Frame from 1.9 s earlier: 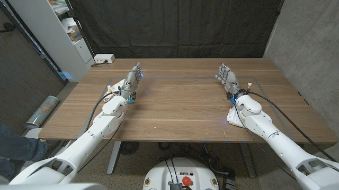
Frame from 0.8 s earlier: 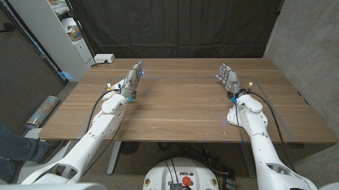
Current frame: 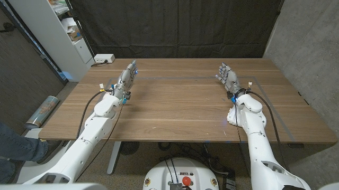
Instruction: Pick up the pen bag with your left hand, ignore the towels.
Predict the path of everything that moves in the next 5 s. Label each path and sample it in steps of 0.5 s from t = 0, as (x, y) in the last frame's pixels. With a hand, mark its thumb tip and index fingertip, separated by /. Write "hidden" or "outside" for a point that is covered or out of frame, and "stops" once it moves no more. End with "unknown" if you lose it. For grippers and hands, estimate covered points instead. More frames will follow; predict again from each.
left hand: (135, 60)/(136, 63) (132, 60)/(132, 62) (128, 60)/(128, 62) (126, 59)/(125, 61) (123, 58)/(121, 60) (119, 58)/(116, 58) (114, 58)/(110, 57) (112, 60)/(106, 57) (111, 61)/(102, 57) (110, 62)/(100, 57) (110, 64)/(97, 57)

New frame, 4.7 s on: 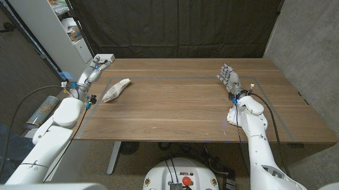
left hand: (110, 63)/(99, 56) (110, 65)/(97, 57) (110, 68)/(95, 58) (111, 70)/(96, 59) (113, 72)/(97, 61) (115, 74)/(98, 62) (116, 76)/(99, 63) (117, 77)/(100, 65) (118, 79)/(101, 66) (119, 80)/(102, 66) (121, 83)/(104, 69)

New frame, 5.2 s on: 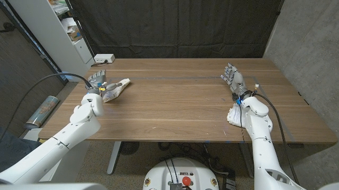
left hand: (122, 84)/(105, 70) (122, 87)/(107, 73) (124, 89)/(109, 76) (125, 90)/(111, 78) (126, 91)/(112, 79) (127, 92)/(113, 81) (128, 94)/(114, 82) (129, 95)/(116, 84) (125, 96)/(116, 86) (122, 95)/(116, 88) (121, 94)/(116, 87)

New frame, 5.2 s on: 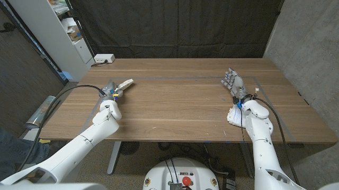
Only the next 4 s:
cream patterned pen bag: (118, 90) (117, 88) (117, 87) (116, 84) (115, 80) (115, 75) (115, 70) (115, 66) (114, 62)
left hand: (120, 93)/(116, 87) (119, 92)/(115, 85) (119, 90)/(114, 84) (118, 87)/(114, 80) (117, 83)/(113, 77) (117, 77)/(113, 72) (117, 72)/(112, 66) (117, 68)/(112, 62) (115, 64)/(111, 58)

